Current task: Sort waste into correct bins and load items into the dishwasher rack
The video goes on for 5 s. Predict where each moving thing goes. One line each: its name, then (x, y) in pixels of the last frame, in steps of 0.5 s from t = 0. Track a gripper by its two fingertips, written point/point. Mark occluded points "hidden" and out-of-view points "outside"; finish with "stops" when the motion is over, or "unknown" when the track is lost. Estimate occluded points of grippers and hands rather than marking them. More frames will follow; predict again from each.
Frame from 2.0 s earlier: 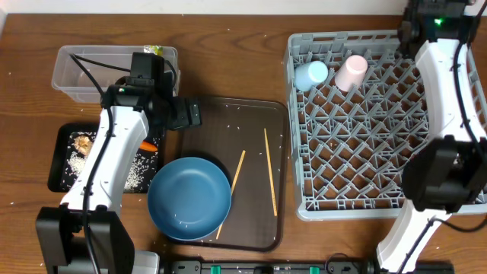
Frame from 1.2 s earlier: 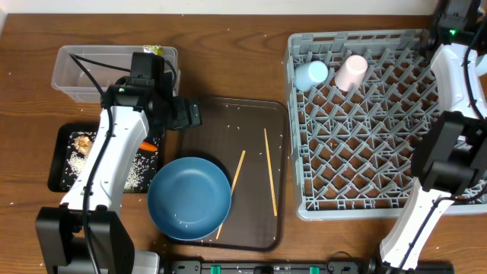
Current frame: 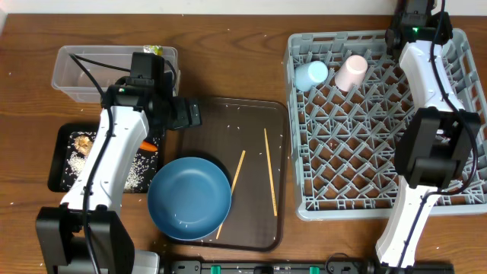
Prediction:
small light blue bowl: (438, 46) (458, 50) (466, 52) (461, 54) (454, 55) (446, 57) stops
robot's right gripper: (452, 32)/(452, 32) (479, 30)/(479, 30) (482, 36)/(482, 36) outside (479, 42)/(479, 42) (441, 44)/(453, 35) (389, 43)/(415, 20) (371, 34)/(410, 16) (271, 86)/(294, 75) (216, 147)/(233, 138) (214, 175)/(227, 170)

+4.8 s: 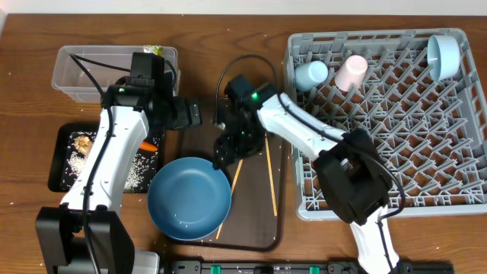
large dark blue bowl: (189, 199) (189, 199) (189, 199) (184, 188) (207, 153) (231, 134) (256, 125) (323, 76) (455, 59) (481, 105) (474, 107)
robot's right gripper: (216, 167)/(233, 161) (220, 175)/(221, 175) (215, 180)/(223, 179) (218, 178)/(218, 178) (234, 154)/(234, 154) (270, 125)/(270, 125) (292, 112)/(292, 112) (379, 71)/(379, 71) outside outside outside

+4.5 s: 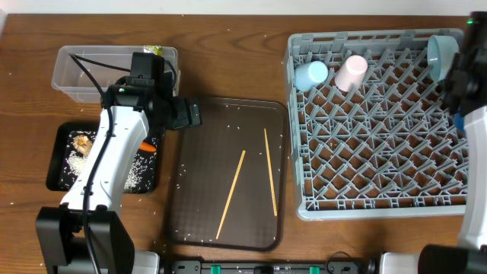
large dark blue bowl: (481, 105) (474, 107) (466, 110) (455, 113) (455, 113) (455, 113) (450, 114) (443, 116) (438, 119) (485, 90) (485, 90)
robot's right gripper: outside outside outside outside (465, 102)/outside (460, 107)/(479, 121) (467, 137)/(484, 159) (456, 144)/(465, 157) (467, 145)/(467, 145) outside outside

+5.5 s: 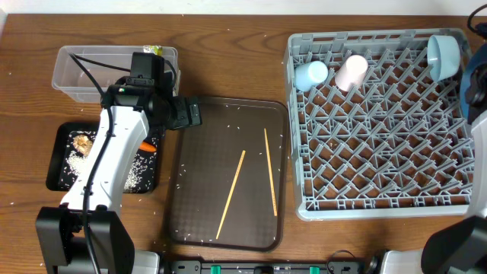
large dark blue bowl: (484, 88) (475, 98) (471, 104) (471, 105) (467, 107) (472, 109) (468, 113) hidden hidden (420, 126) (420, 126)
robot's right gripper: outside outside outside outside outside outside outside (412, 60)/(445, 29) (433, 40)/(482, 24) (357, 76)/(401, 72) (305, 99)/(342, 89)

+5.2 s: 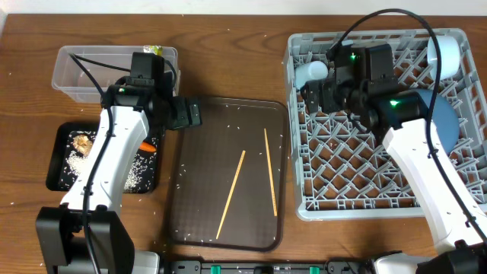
wooden chopstick: (271, 172) (271, 172) (271, 172) (270, 172) (267, 174) (264, 174) (262, 160) (282, 125) (331, 128) (329, 133) (327, 137)
robot's left gripper: (166, 121)/(200, 115) (166, 117)/(200, 111) (143, 120)/(176, 107) (101, 134)/(127, 107) stops
robot's right gripper: (303, 89)/(340, 81) (281, 105)/(318, 90) (240, 159)/(268, 144) (251, 170)/(270, 164) (259, 174)/(273, 170) (264, 175)/(264, 175) (254, 156)/(254, 156) (292, 121)/(292, 121) (332, 124)/(338, 125) (289, 115)/(312, 110) (228, 172)/(248, 161)

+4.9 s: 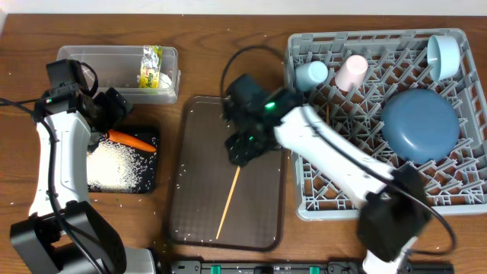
wooden chopstick: (231, 195) (231, 195) (235, 193) (241, 178) (245, 161) (246, 160) (248, 155) (256, 138) (265, 121) (333, 108) (331, 142)
robot's right gripper: (231, 163)/(252, 151) (226, 185)/(239, 178) (231, 185)/(233, 184) (247, 174)/(247, 174) (247, 141)/(247, 141) (246, 115)/(263, 106) (237, 162)/(249, 149) (245, 155)/(245, 155) (257, 124)/(257, 124) (339, 97)/(339, 97) (326, 119)/(347, 120)

